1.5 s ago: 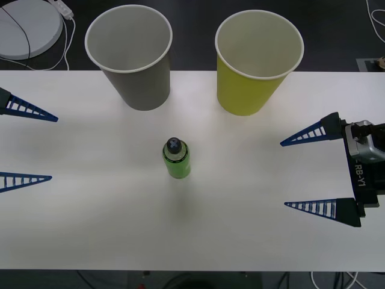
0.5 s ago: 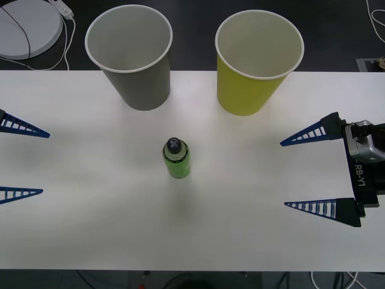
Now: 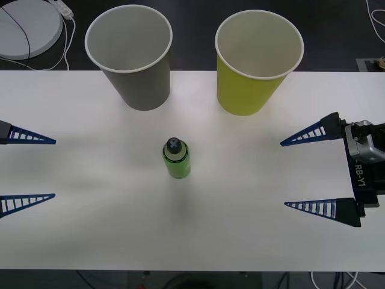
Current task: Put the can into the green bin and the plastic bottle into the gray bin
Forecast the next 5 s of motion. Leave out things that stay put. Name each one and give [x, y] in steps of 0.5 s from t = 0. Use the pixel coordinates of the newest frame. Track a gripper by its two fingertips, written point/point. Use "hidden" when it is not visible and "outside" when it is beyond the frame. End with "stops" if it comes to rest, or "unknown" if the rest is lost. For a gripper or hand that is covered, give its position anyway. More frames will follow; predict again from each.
robot's left gripper: [54, 194]/[55, 145] [75, 193]/[71, 148] [100, 196]/[92, 152] [125, 196]/[115, 154] [141, 188]/[128, 149] [157, 186]/[142, 148] [169, 177]/[153, 140] [183, 173]/[166, 137] [192, 169]/[173, 133] [200, 167]/[180, 132] [200, 166]/[180, 132]

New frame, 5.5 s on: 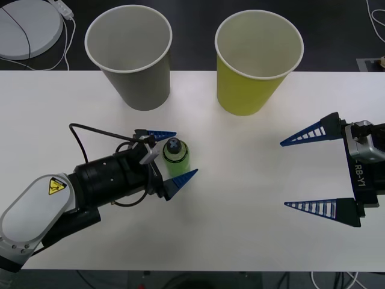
green plastic bottle with black cap: [176, 158] [176, 158] [175, 157] [167, 155] [157, 150] [146, 143] [136, 136] [119, 133] [101, 130] [82, 128] [51, 129]
robot's left gripper: [196, 170]/[176, 136] [191, 161]/[181, 144] [188, 155]/[184, 147] [182, 154]/[178, 146] [170, 150]/[166, 142] [159, 142]/[154, 134] [151, 130]/[144, 124] [127, 132]/[120, 126] [112, 125]/[104, 119] [98, 119]/[89, 114] [69, 121]/[60, 116]

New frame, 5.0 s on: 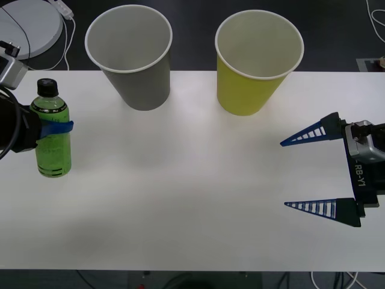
green plastic bottle with black cap: [51, 129] [25, 113] [9, 90] [9, 53] [17, 24] [39, 8] [69, 0] [97, 0] [112, 0] [124, 12] [133, 33]
robot's left gripper: [69, 121]/[60, 116] [46, 107]/[37, 101] [30, 85]/[21, 79] [29, 48]/[20, 41] [38, 17]/[29, 11] outside outside outside outside outside [140, 2]/outside

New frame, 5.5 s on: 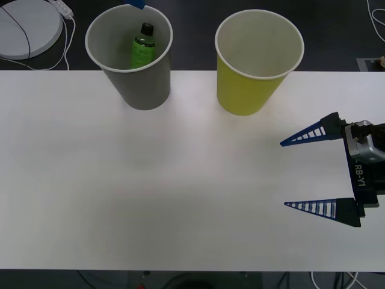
robot's left gripper: [141, 6]/outside [137, 9]/outside [121, 24]/outside [106, 50]/[80, 19] [94, 84]/[68, 50] [95, 124]/[71, 87] [101, 146]/[78, 105] [104, 178]/[88, 131] [76, 192]/[74, 141] [69, 191]/[69, 139] [64, 193]/[67, 138]

